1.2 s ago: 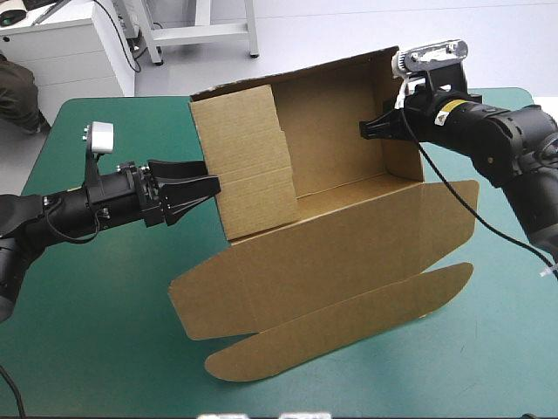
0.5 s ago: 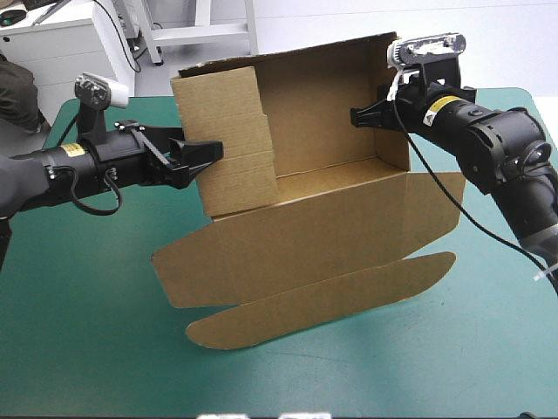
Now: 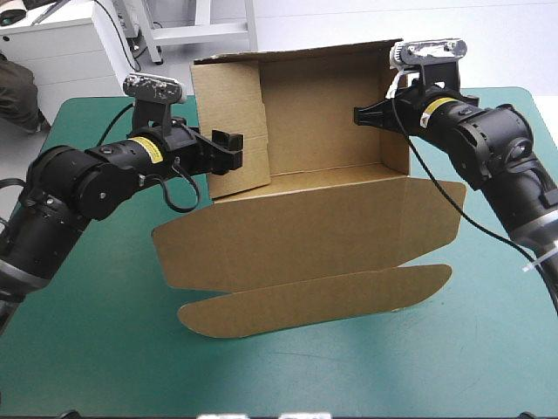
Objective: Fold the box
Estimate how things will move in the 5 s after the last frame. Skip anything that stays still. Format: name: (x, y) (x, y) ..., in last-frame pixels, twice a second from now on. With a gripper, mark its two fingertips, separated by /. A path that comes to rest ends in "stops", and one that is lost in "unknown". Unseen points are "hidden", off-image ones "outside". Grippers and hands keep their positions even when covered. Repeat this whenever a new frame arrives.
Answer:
brown cardboard box: (306, 195) (307, 202) (316, 215) (316, 259) (308, 294) (306, 301) (302, 303) stops
left gripper: (239, 141)/(206, 138) (231, 135)/(214, 135) (227, 146)/(219, 145) (231, 174)/(223, 173) (233, 207)/(225, 205) (237, 220)/(223, 217) (242, 222)/(211, 215) (222, 213)/(193, 204) (203, 203)/(175, 193) (151, 281)/(127, 258) (118, 351)/(100, 320)
right gripper: (385, 98)/(393, 96) (382, 106)/(390, 105) (386, 120)/(394, 118) (383, 159)/(391, 157) (372, 198)/(380, 196) (365, 216)/(381, 213) (351, 226)/(389, 220) (352, 217)/(391, 210) (353, 208)/(394, 201) (351, 208)/(393, 201) (352, 218)/(387, 215)

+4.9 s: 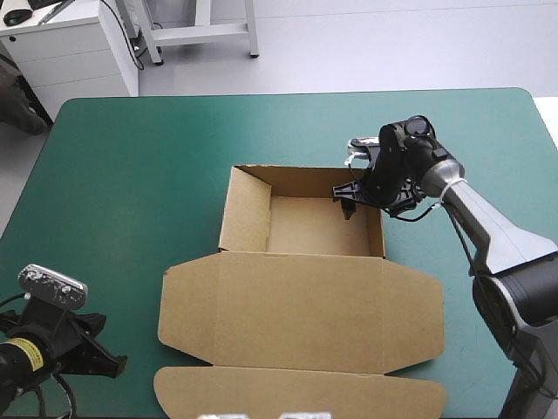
brown cardboard box: (302, 303) (303, 307) (372, 265) (449, 230) (482, 231) (491, 232) (494, 228) (496, 225) stops
left gripper: (119, 353)/(102, 321) (113, 347)/(93, 316) (112, 345)/(93, 316) (112, 345)/(92, 316) (113, 338)/(94, 307) (113, 336)/(93, 303) (112, 337)/(92, 304) (111, 338)/(91, 306) (111, 337)/(91, 306) (130, 332)/(110, 301) (146, 348)/(128, 318)
right gripper: (347, 218)/(390, 215) (368, 218)/(378, 216) (413, 161)/(421, 158) (511, 137)/(519, 136) outside outside outside outside (532, 125)/(556, 127) (472, 210)/(512, 203) (457, 301)/(500, 292)

